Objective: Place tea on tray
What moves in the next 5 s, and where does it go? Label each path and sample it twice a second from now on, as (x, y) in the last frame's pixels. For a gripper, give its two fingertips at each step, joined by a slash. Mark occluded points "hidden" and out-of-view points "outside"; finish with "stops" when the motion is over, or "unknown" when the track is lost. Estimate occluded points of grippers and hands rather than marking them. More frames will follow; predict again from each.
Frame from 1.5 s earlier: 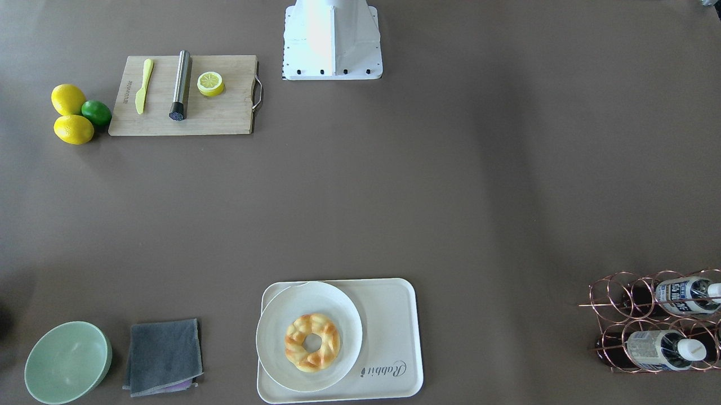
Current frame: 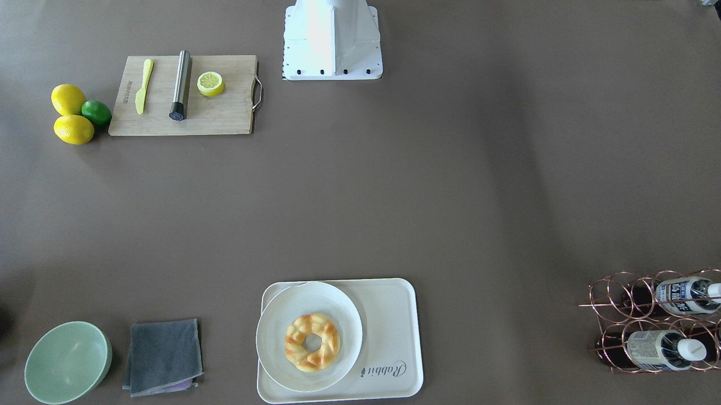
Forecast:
robot's left gripper: outside outside outside/(718, 142) outside/(694, 169) outside/(675, 195) outside/(683, 235) outside/(703, 262) outside/(715, 282) outside/(698, 287) stops

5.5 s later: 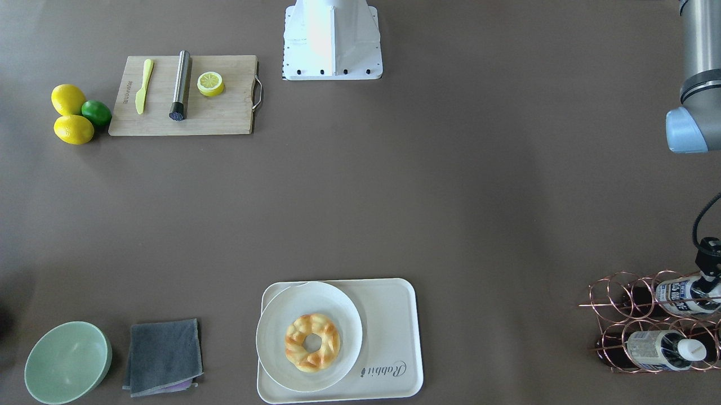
dark tea bottle with white cap and blue-white label: (671, 296) (671, 296) (673, 296) (674, 297) (684, 299) (695, 295) (698, 275) (697, 247) (662, 224) (617, 202) (560, 186)
dark tea bottle with white cap and pale label: (650, 349) (650, 349) (650, 350) (650, 351) (652, 354) (653, 357) (656, 360) (659, 364) stops
robot's left gripper: outside/(705, 290) outside/(708, 293) outside/(712, 296) outside/(719, 299) outside outside outside outside outside (714, 173)/(695, 172) (612, 151)/(592, 152)

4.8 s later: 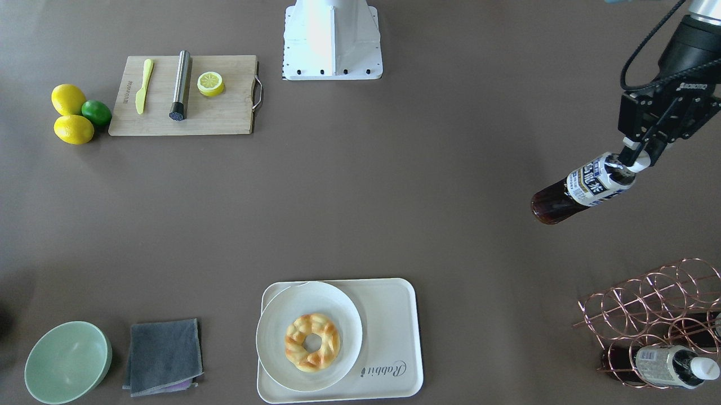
dark tea bottle with white cap and blue-white label: (588, 188) (506, 181) (424, 174) (364, 170) (353, 170) (345, 175) (337, 180) stops
robot's left gripper: (647, 164)/(628, 164) (539, 136)/(520, 137) (442, 136)/(424, 137) (379, 135)/(360, 136) (358, 137)/(339, 138) (349, 146)/(331, 148) (343, 149)/(325, 151) stops

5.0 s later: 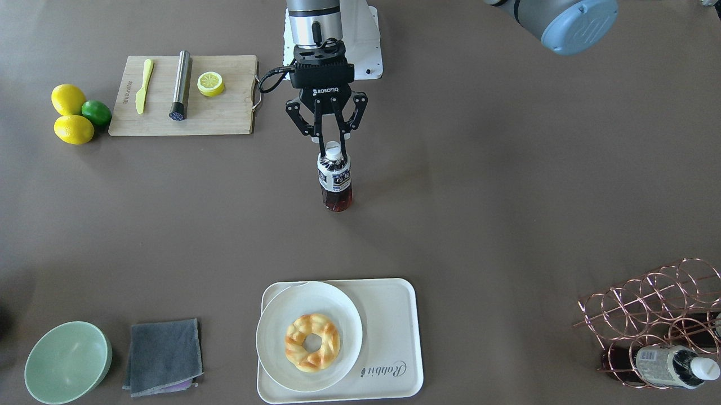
robot's left gripper: (343, 151)/(326, 153) (344, 154)/(326, 156) (349, 154)/(320, 157) (360, 149)/(312, 154) (398, 155)/(347, 157) (499, 166)/(443, 168) (659, 158)/(594, 160) outside outside outside outside
robot's right gripper: outside outside outside outside outside outside outside (21, 190)/outside (180, 183)/(131, 184) (265, 161)/(217, 161) (333, 123)/(283, 121)

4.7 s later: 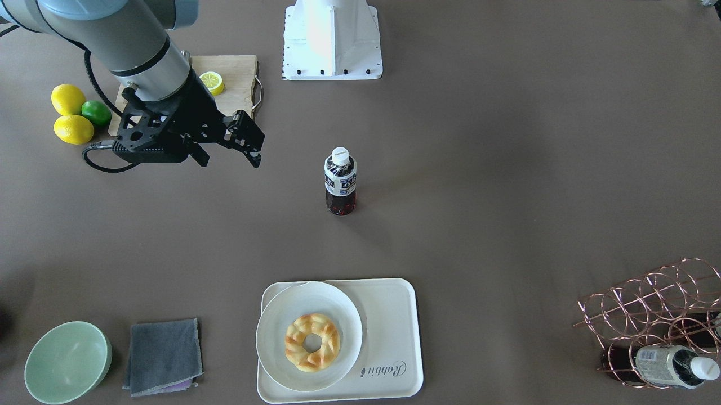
robot's right gripper: (296, 144)/(246, 143) (342, 121)/(293, 119) (370, 139)/(319, 136) (371, 155)/(319, 154) (371, 150)/(320, 151) (368, 146)/(318, 146) (366, 151)/(319, 151) (364, 159)/(321, 160) (358, 162)/(327, 162) (356, 164)/(328, 164) (353, 166)/(329, 166)

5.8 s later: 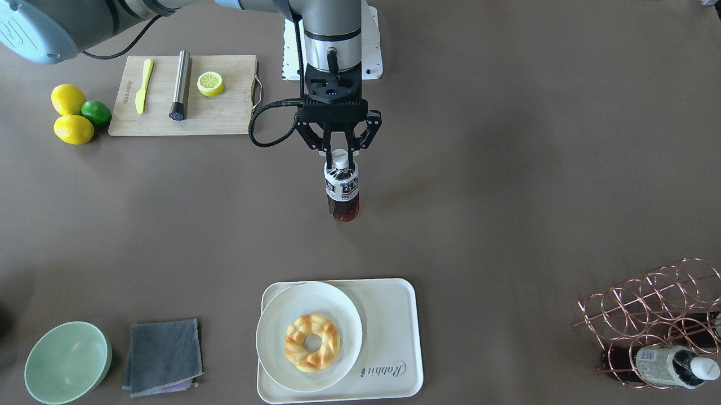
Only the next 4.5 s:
dark tea bottle with white cap and blue-white label: (342, 188) (348, 209) (373, 272) (390, 316) (389, 320) (389, 323) (389, 326) stops
robot's right gripper: (351, 169)/(333, 169) (361, 201)/(341, 200) (397, 272)/(376, 272) (406, 316)/(385, 317) (404, 320)/(384, 320) (409, 319)/(379, 320) (429, 312)/(369, 313) (445, 255)/(379, 259) (348, 194)/(285, 201) (193, 183)/(127, 190)

